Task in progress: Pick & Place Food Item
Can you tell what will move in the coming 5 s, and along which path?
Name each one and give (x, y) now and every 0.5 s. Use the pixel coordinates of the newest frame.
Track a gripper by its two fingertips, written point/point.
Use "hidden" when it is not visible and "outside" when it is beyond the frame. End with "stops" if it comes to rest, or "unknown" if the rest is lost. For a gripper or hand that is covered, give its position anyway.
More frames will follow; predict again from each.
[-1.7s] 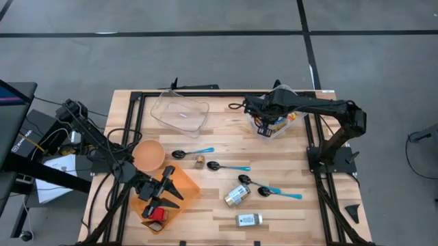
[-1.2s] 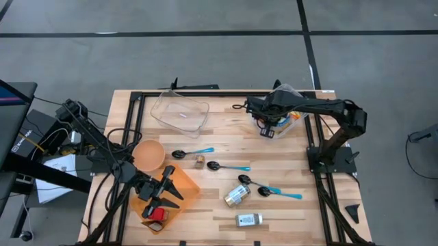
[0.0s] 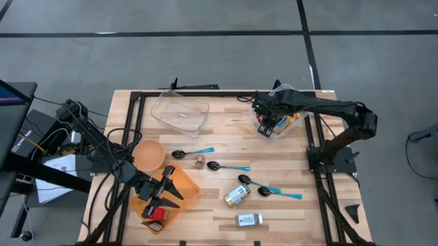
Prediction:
robot's left gripper: (183, 200)/(180, 207) (183, 200)/(180, 207) (183, 200)/(180, 207) (183, 200)/(180, 207) (183, 200)/(180, 207) (183, 200)/(180, 207) (181, 190)/(179, 198) stops
robot's right gripper: (268, 122)/(269, 119) (262, 119)/(267, 112) (274, 117)/(278, 112) (277, 120)/(278, 120) (268, 117)/(268, 116) (254, 165)/(254, 162) (267, 199)/(269, 192) (280, 204)/(282, 198) (280, 198)/(282, 192) stops

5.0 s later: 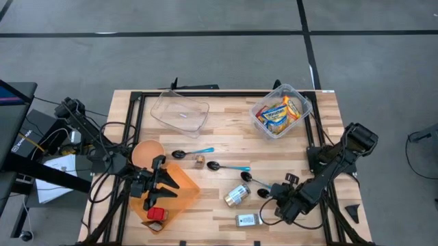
blue-handled spoon: (279, 195) (279, 194) (279, 193) (280, 194) (280, 194) (279, 194) (277, 195) (277, 195) (277, 194) (277, 192) (269, 179)
robot's right gripper: (277, 196)/(279, 191) (275, 194)/(277, 189) (278, 193)/(280, 188) (282, 195)/(284, 190) (280, 196)/(282, 191) (275, 198)/(277, 193) (272, 195)/(273, 190) (273, 196)/(274, 191) (273, 195)/(274, 193) (274, 195)/(274, 195) (265, 179)/(265, 179)

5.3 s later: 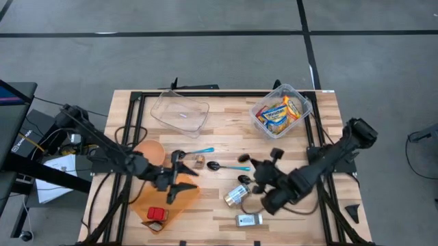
blue-handled spoon: (257, 163) (236, 158) (230, 156) (227, 153) (225, 147) (220, 139) (199, 121) (190, 110) (184, 103) (178, 106) (179, 111)
robot's left gripper: (199, 176)/(198, 186) (212, 155)/(214, 169) (212, 153)/(214, 163) (214, 149)/(216, 157) (214, 149)/(214, 149) (207, 137)/(207, 137) (188, 124)/(188, 124) (180, 105)/(180, 105) (193, 97)/(193, 97) (184, 106)/(184, 106) (179, 109)/(179, 110)
robot's right gripper: (252, 161)/(252, 161) (231, 155)/(231, 154) (225, 153)/(225, 152) (220, 154)/(221, 154) (222, 154)/(222, 154) (219, 162)/(221, 158) (221, 163)/(224, 158) (222, 161)/(225, 157) (224, 160)/(227, 156) stops

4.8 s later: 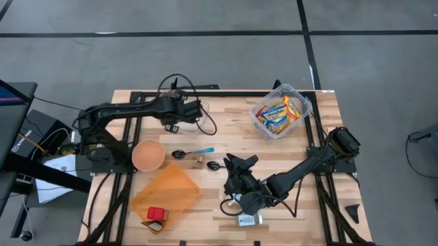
blue-handled spoon: (179, 111) hidden hidden (182, 120) stops
robot's left gripper: (179, 108)/(179, 108) (180, 109)/(180, 110) (183, 107)/(182, 109) (186, 105)/(185, 110) (192, 115)/(191, 120) (194, 149)/(191, 157) (210, 166)/(201, 174) (206, 154)/(195, 162) (203, 153)/(193, 161) (208, 151)/(202, 163) (210, 159)/(202, 169)
robot's right gripper: (224, 158)/(227, 154) (225, 158)/(227, 154) (225, 158)/(228, 154) (225, 158)/(228, 154) (228, 156)/(230, 152) (238, 154)/(241, 150) (241, 159)/(245, 153) stops

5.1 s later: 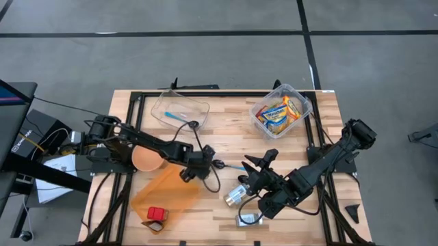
orange plastic tray: (165, 198) (163, 187) stops
red-capped spice bottle: (155, 219) (157, 191) (163, 177) (164, 178) stops
robot's left gripper: (211, 161)/(202, 171) (211, 164)/(204, 170) (212, 160)/(206, 168) (210, 138)/(212, 148) (201, 147)/(206, 156) (199, 153)/(203, 161) (203, 157)/(206, 164) (194, 166)/(195, 174) (160, 179)/(163, 187) (154, 197)/(157, 204) (162, 205)/(163, 212)
robot's right gripper: (242, 162)/(245, 156) (243, 162)/(245, 156) (243, 162)/(245, 156) (243, 159)/(246, 154) (245, 157)/(248, 151) (246, 157)/(249, 151) (246, 157)/(249, 151) (248, 155)/(251, 150) stops

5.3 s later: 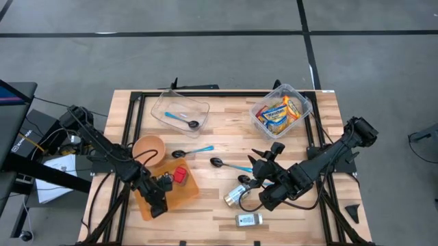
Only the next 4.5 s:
robot's left gripper: (162, 203)/(164, 210) (167, 206)/(168, 213) (165, 193)/(167, 202) (165, 194)/(166, 204) (165, 210)/(162, 220) (183, 221)/(173, 230) (177, 157)/(176, 171) (186, 169)/(185, 181) stops
robot's right gripper: (248, 155)/(252, 149) (248, 155)/(252, 150) (248, 155)/(252, 150) (248, 156)/(252, 150) (251, 154)/(254, 149) (256, 147)/(260, 143) (258, 154)/(262, 149) (262, 171)/(265, 166) (260, 182)/(261, 176) (258, 182)/(258, 179)

